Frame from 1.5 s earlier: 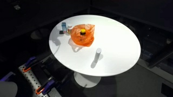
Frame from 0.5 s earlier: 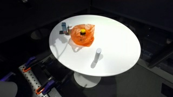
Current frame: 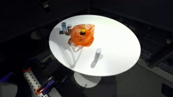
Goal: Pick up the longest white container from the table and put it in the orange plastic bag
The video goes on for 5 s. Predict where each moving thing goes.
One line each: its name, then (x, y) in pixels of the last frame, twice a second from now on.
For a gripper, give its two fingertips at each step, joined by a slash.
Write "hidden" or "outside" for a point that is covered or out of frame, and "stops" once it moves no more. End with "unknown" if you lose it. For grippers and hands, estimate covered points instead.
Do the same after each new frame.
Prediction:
tall white container: (97, 56) (97, 56) (97, 56) (97, 56) (97, 56) (97, 56) (97, 56) (97, 56) (97, 56) (98, 54) (98, 43)
black robot gripper: (43, 3)/(48, 12) (53, 11)/(60, 22) (63, 20)/(71, 31) (69, 22)/(77, 33) (79, 25)/(86, 37) (89, 33)/(97, 44) (93, 41)/(103, 50) (94, 46)/(105, 55) (95, 49)/(103, 55) (96, 49)/(100, 52) (96, 38)/(100, 41)

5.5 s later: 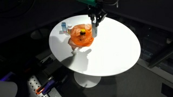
tall white container: (94, 29) (89, 24) (88, 24) (88, 25) (88, 27) (89, 29) (89, 31) (89, 32) (89, 33) stops
black robot gripper: (92, 22)/(96, 27) (87, 17)/(91, 22) (86, 17)/(90, 22) (85, 18)/(89, 22) (86, 20)/(90, 24) (87, 23)/(91, 26) (87, 25)/(91, 28) (86, 26)/(92, 29) (86, 27)/(93, 31) (85, 25)/(93, 30) (84, 20)/(92, 26)

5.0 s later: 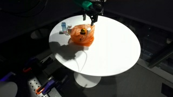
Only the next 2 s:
black robot gripper: (84, 20)/(92, 26) (81, 15)/(88, 20) (77, 7)/(85, 13) (69, 5)/(77, 10) (62, 4)/(70, 7)

